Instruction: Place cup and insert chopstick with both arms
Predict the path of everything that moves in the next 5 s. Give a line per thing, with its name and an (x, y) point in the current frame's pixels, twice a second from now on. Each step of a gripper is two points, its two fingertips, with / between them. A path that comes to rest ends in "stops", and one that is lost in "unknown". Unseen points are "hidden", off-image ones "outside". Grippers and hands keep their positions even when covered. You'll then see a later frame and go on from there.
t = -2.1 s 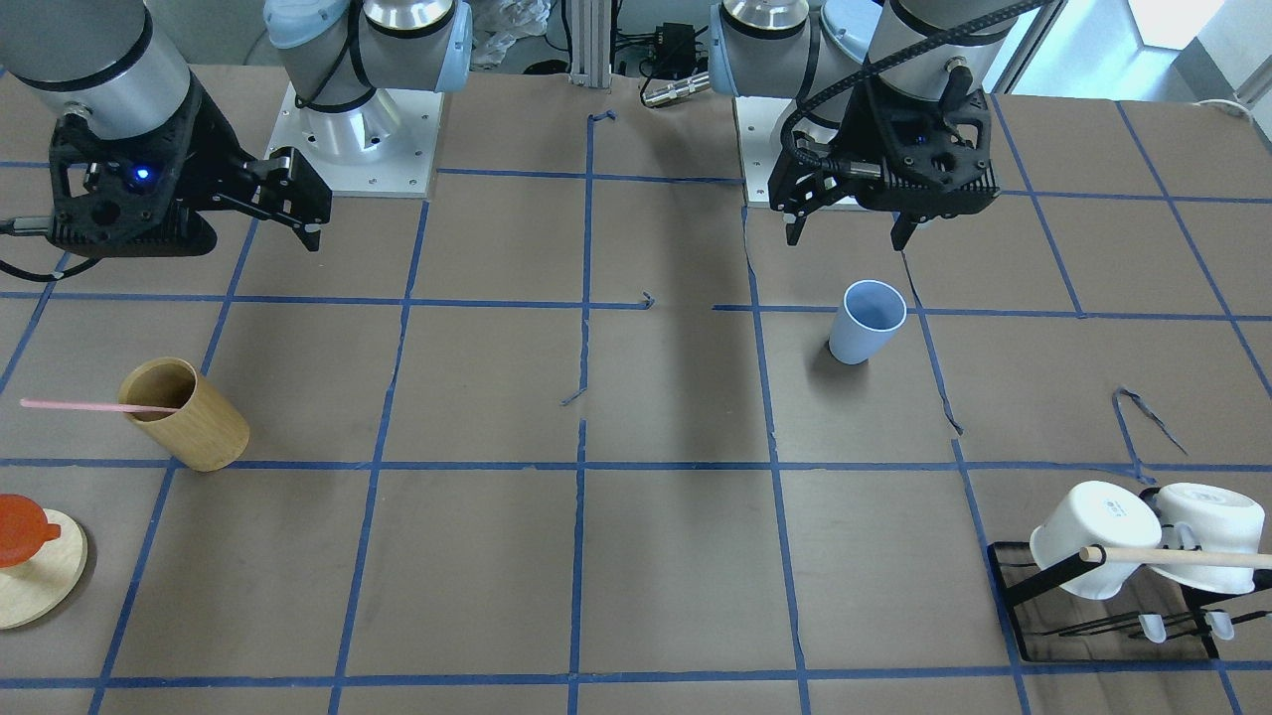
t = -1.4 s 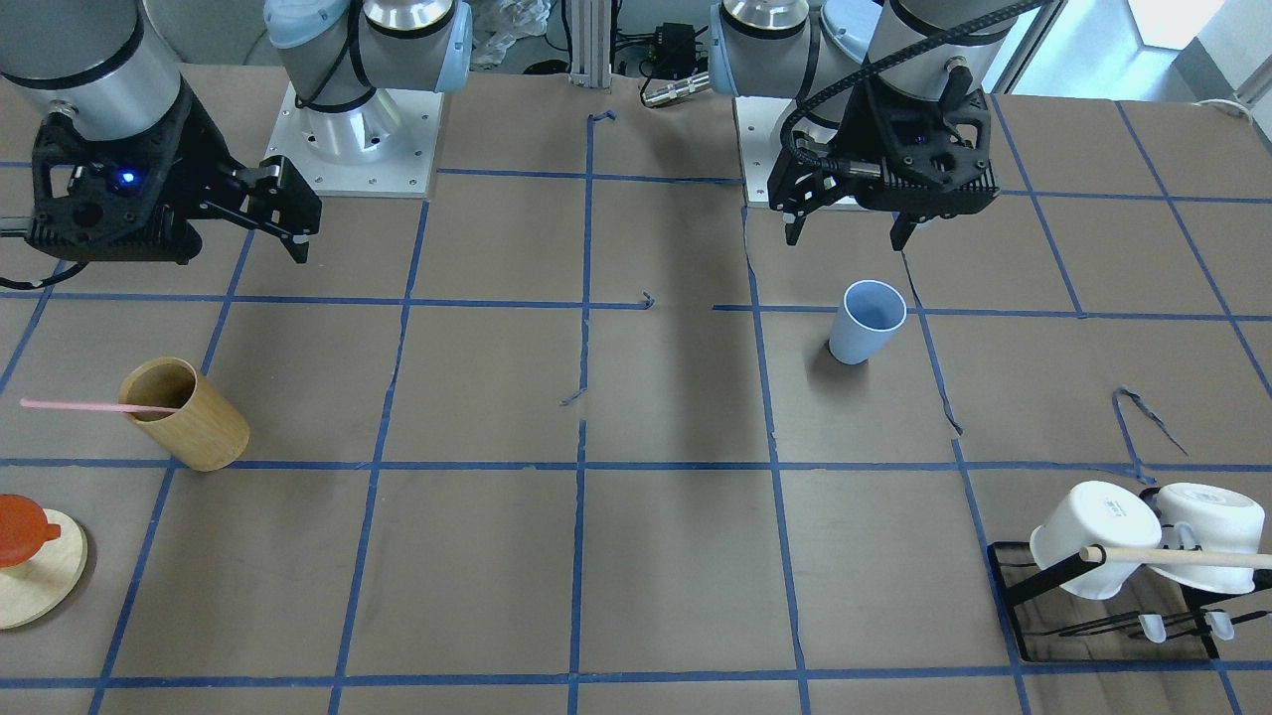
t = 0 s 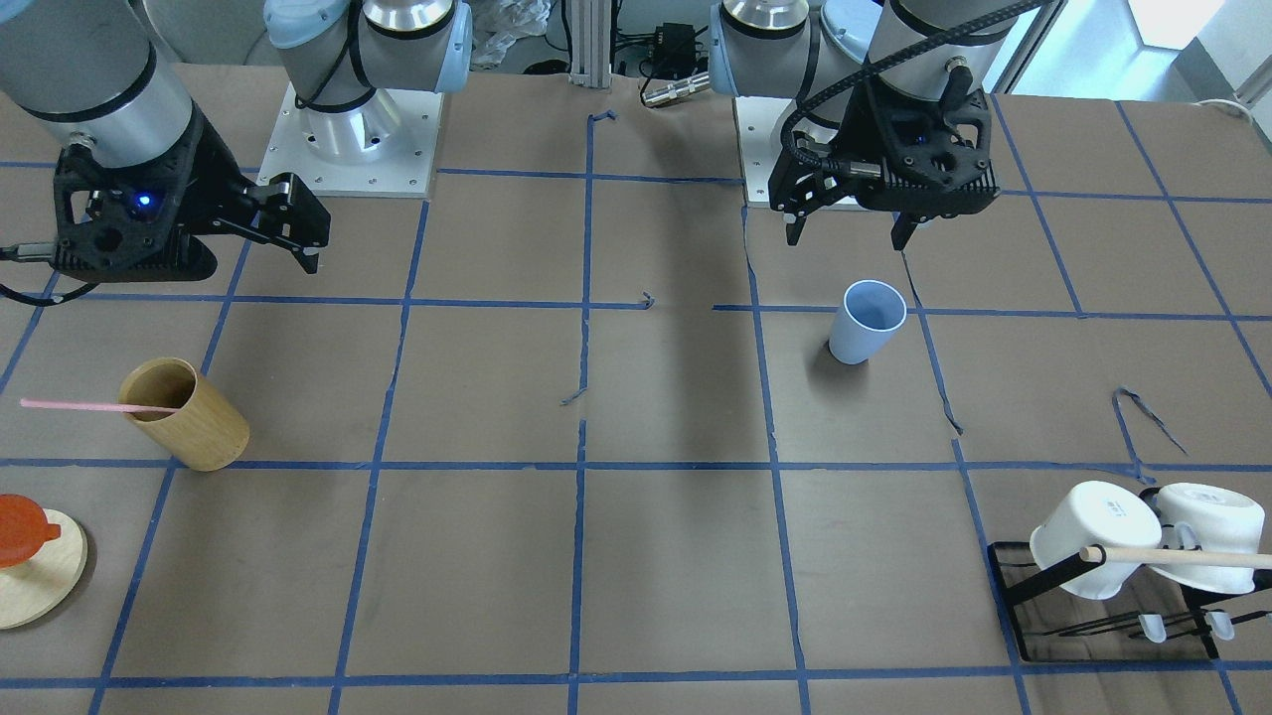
robot's left gripper: (890, 243)/(795, 240) (891, 243)/(795, 240) (890, 243)/(795, 240) (889, 244)/(793, 240) (888, 246)/(794, 242) (919, 267)/(829, 260) (926, 286)/(845, 281) (892, 299)/(822, 297) (876, 299)/(811, 297) (860, 310)/(822, 308) (846, 317)/(843, 317)
robot's right gripper: (311, 265)/(208, 267) (312, 267)/(210, 269) (302, 275)/(196, 276) (305, 275)/(199, 276) (313, 278)/(210, 280) (316, 291)/(213, 293) (307, 316)/(203, 317) (298, 335)/(193, 335) (260, 341)/(160, 335) (238, 342)/(141, 331) (194, 370)/(109, 345)

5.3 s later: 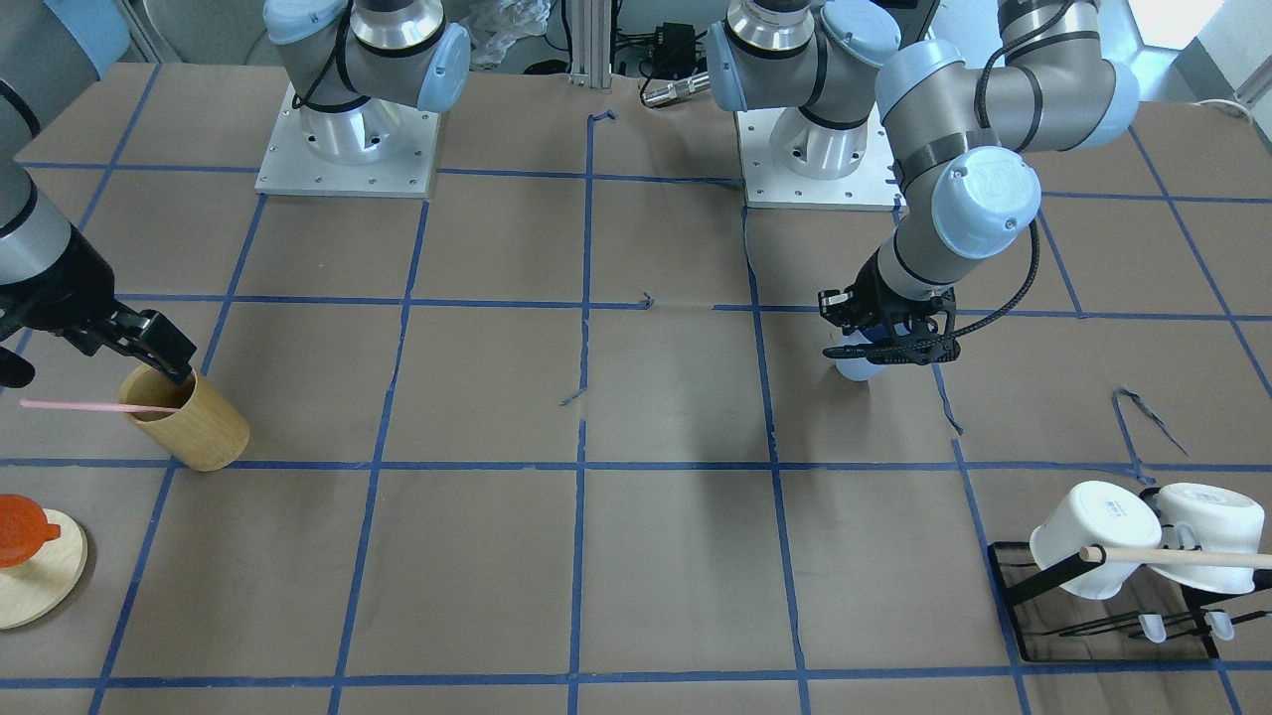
light blue cup: (863, 344) (772, 355) (649, 375) (549, 401) (552, 456) (554, 503) (554, 521) (554, 540) stops
pink chopstick: (101, 407) (101, 407) (101, 407) (101, 407) (101, 407) (102, 407) (104, 407) (107, 407) (105, 406) (103, 397) (102, 381)
robot's left gripper: (846, 328)/(842, 328) (753, 332)/(749, 333) (601, 351)/(598, 352) (519, 378)/(515, 379) (526, 416)/(522, 417) (528, 484)/(524, 485) (548, 516)/(544, 517) (561, 517)/(529, 520) (592, 511)/(508, 519) (629, 500)/(540, 507) (698, 397)/(606, 387)
robot's right gripper: (179, 375)/(98, 347) (126, 373)/(48, 342) (101, 398)/(23, 366) (93, 414)/(20, 381) (80, 411)/(42, 393) (76, 411)/(41, 395) (55, 418)/(23, 403) (50, 416)/(28, 407) (37, 417)/(24, 412) (31, 409)/(23, 406) (16, 389)/(8, 386)

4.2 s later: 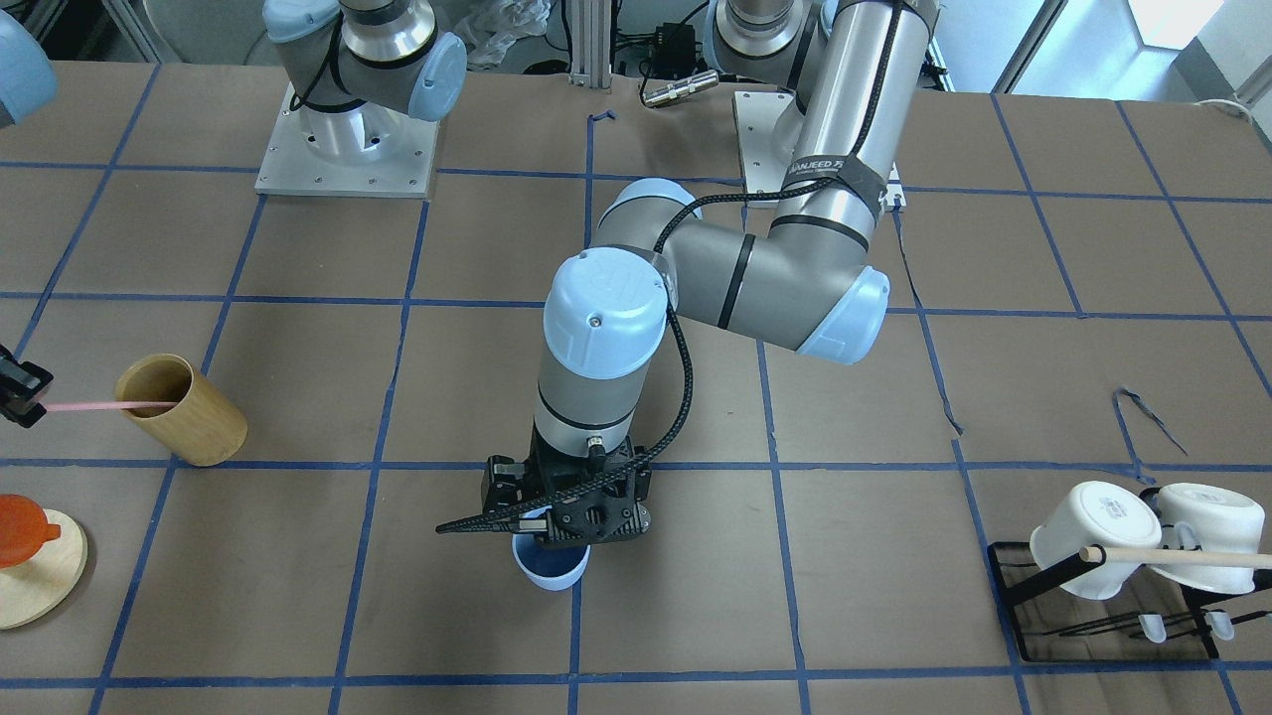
pink chopstick: (103, 405) (102, 390) (118, 382) (170, 392) (222, 402) (307, 425) (423, 460) (515, 495) (529, 523) (518, 528) (506, 534)
robot's left gripper: (602, 513)/(516, 522) (651, 462)/(559, 461) (741, 345)/(651, 334) (847, 269)/(755, 264) (891, 244)/(797, 242) stops
robot's right gripper: (34, 417)/(23, 412) (27, 398)/(19, 395) (3, 379)/outside outside (57, 364)/(46, 362) (285, 416)/(275, 414) (438, 434)/(427, 433) (501, 478)/(491, 477) (522, 506)/(495, 504) (531, 463)/(429, 452) (437, 387)/(333, 368)

